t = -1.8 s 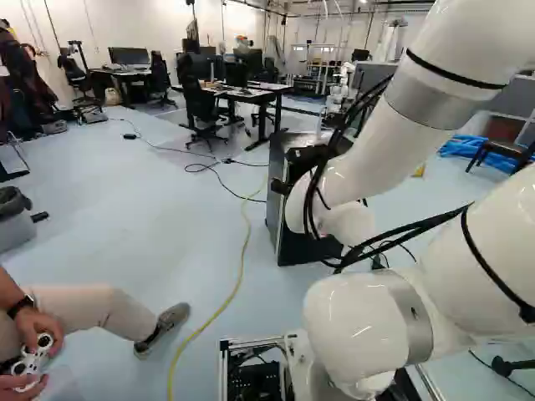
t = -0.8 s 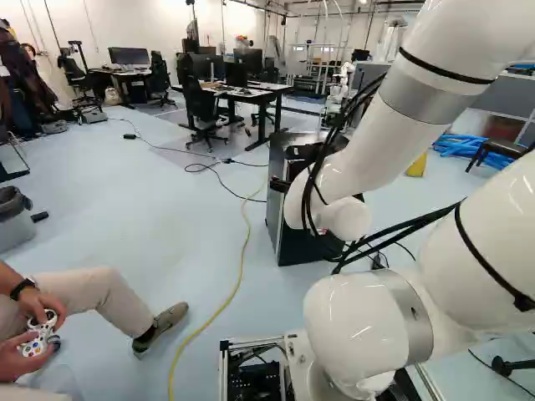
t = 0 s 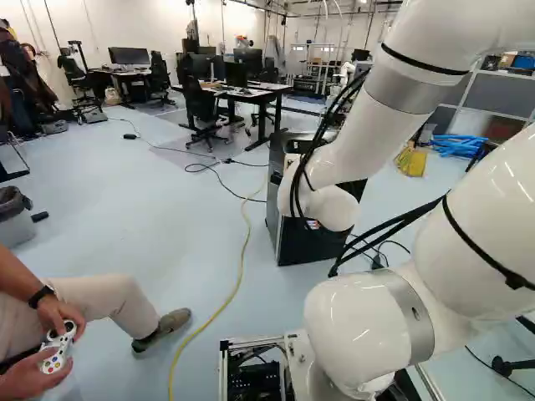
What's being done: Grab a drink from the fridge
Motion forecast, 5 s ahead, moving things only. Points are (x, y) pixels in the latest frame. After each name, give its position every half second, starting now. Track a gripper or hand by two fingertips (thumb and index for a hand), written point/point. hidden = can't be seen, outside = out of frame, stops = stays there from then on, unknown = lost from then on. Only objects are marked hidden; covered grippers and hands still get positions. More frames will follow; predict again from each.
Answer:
hand on the left: (56, 350)/(70, 359) (70, 358)/(84, 368) (81, 365)/(95, 374) (81, 364)/(95, 372) (81, 363)/(96, 371) (81, 363)/(97, 369) stops
hand on the right: (63, 333)/(74, 340) (76, 339)/(91, 344) (87, 345)/(104, 347) (87, 344)/(104, 347) (87, 344)/(103, 346) (87, 344)/(102, 346) (87, 345)/(100, 348) (86, 345)/(99, 349) (85, 346)/(99, 350) (82, 347)/(99, 351) (80, 348)/(99, 351)
robot's right gripper: (277, 171)/(313, 174) (280, 170)/(315, 176) (276, 166)/(310, 173) (271, 165)/(304, 173) (266, 167)/(298, 175) (266, 169)/(296, 178) (269, 171)/(298, 181) (276, 173)/(303, 184) (282, 170)/(307, 183) stops

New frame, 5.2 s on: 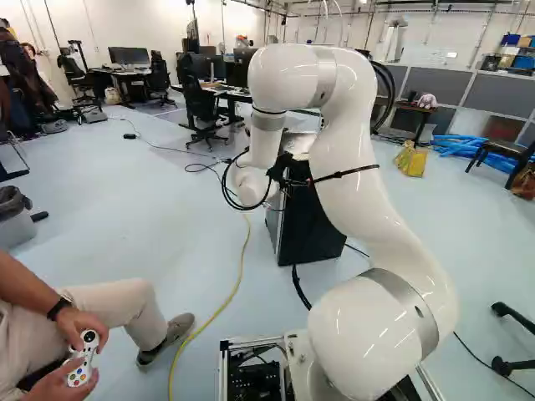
black mini fridge door: (319, 211) (319, 211) (319, 211) (321, 215) (325, 220) (329, 224) (333, 228) (336, 231) (341, 233) (347, 236) (355, 238)
robot's right gripper: (283, 166)/(308, 179) (286, 165)/(310, 178) (290, 164)/(314, 178) (294, 166)/(318, 180) (298, 169)/(324, 182) (304, 173)/(331, 187) (310, 178)/(338, 192) (316, 183)/(347, 198) (324, 189)/(357, 204) (335, 194)/(370, 210) (349, 199)/(387, 217)

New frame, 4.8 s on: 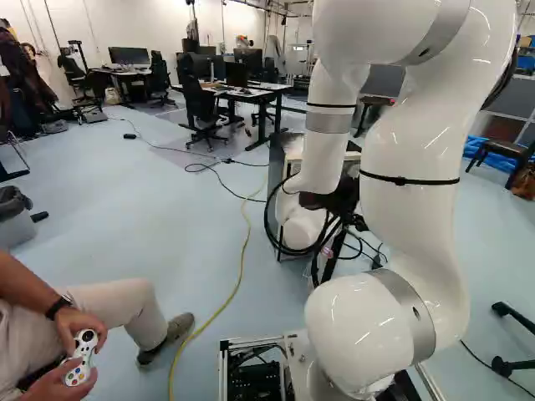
black mini fridge door: (351, 237) (360, 240) (370, 241) (378, 241) (383, 241) (386, 241) (387, 240) (387, 240) (388, 240) stops
hand on the right: (71, 351)/(97, 351) (71, 351)/(96, 351) (71, 351)/(96, 351) (71, 351)/(96, 351) (75, 348)/(96, 351) (81, 344)/(96, 351) (80, 346)/(96, 351) stops
robot's right gripper: (343, 197)/(380, 214) (359, 203)/(399, 222) (376, 209)/(419, 232) (396, 215)/(440, 242) (413, 220)/(458, 251) (414, 220)/(458, 251) (412, 218)/(455, 249) (408, 214)/(450, 243) (411, 211)/(451, 240) (416, 208)/(454, 238) (421, 206)/(457, 235)

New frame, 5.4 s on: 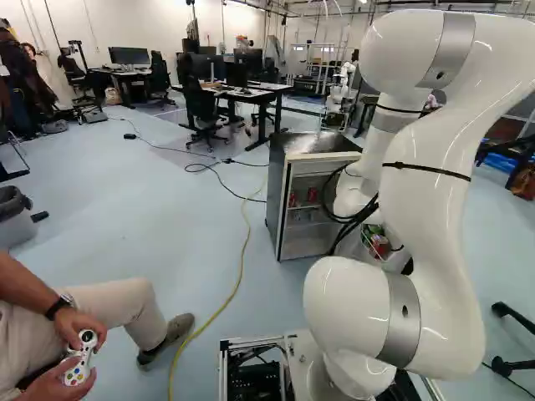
black mini fridge door: (393, 237) (396, 235) (399, 233) (401, 231) stops
robot's right gripper: (425, 203)/(459, 233) (428, 200)/(460, 230) (431, 197)/(461, 226) (434, 195)/(463, 223) (437, 193)/(464, 221) (432, 192)/(463, 219) (416, 187)/(454, 211) (396, 183)/(436, 202) (374, 176)/(412, 189) (353, 170)/(389, 179) (336, 170)/(368, 175)

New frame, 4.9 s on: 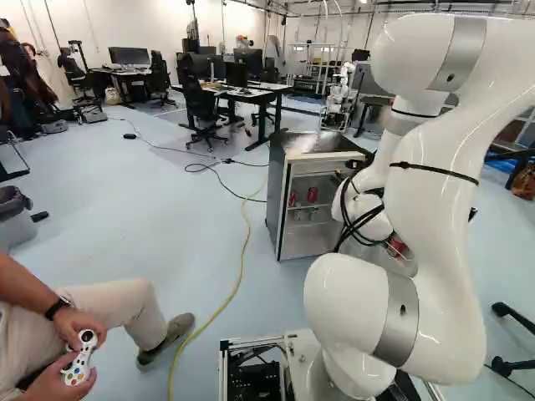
hand on the left: (77, 353)/(94, 368) (77, 354)/(94, 368) (77, 355)/(94, 368) (77, 356)/(94, 368) (77, 357)/(95, 368) (86, 354)/(104, 365) (108, 352)/(126, 363) (137, 351)/(154, 362) (161, 350)/(178, 361) stops
hand on the right: (78, 349)/(96, 350) (79, 348)/(96, 350) (79, 347)/(97, 349) (79, 345)/(97, 349) (81, 345)/(98, 348) (89, 343)/(106, 345) (111, 342)/(128, 341) (139, 343)/(155, 339) (162, 345)/(178, 338) (161, 343)/(178, 339) (158, 339)/(178, 340)
robot's right gripper: (339, 170)/(372, 175) (324, 173)/(353, 175) (315, 179)/(341, 178) (311, 184)/(336, 182) (309, 188)/(332, 187) (306, 192)/(329, 190) (304, 195)/(326, 193) (302, 197)/(324, 194) (302, 197)/(323, 194) (302, 197)/(323, 193) (298, 198)/(318, 193)

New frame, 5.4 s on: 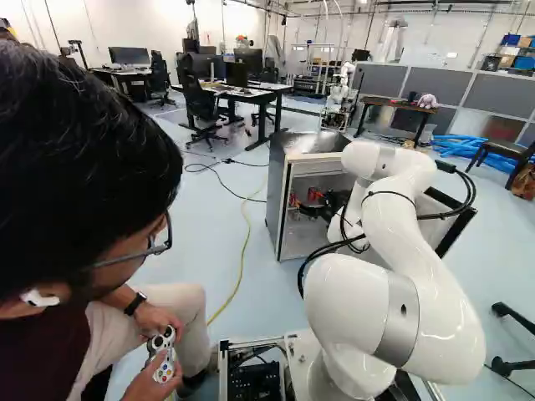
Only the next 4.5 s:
hand on the left: (166, 352)/(179, 362) (166, 352)/(179, 362) (165, 352)/(179, 363) (162, 353)/(179, 363) (162, 353)/(180, 363) (163, 353)/(180, 363) (165, 353)/(180, 363) (167, 353)/(180, 363) (167, 360)/(180, 363) (166, 371)/(180, 364)
hand on the right: (156, 336)/(177, 341) (160, 335)/(177, 340) (166, 339)/(178, 342) stops
robot's right gripper: (296, 199)/(315, 192) (297, 198)/(313, 192) (298, 196)/(310, 192) (297, 196)/(309, 192) (295, 197)/(306, 192) (292, 198)/(303, 192) (289, 198)/(300, 193) stops

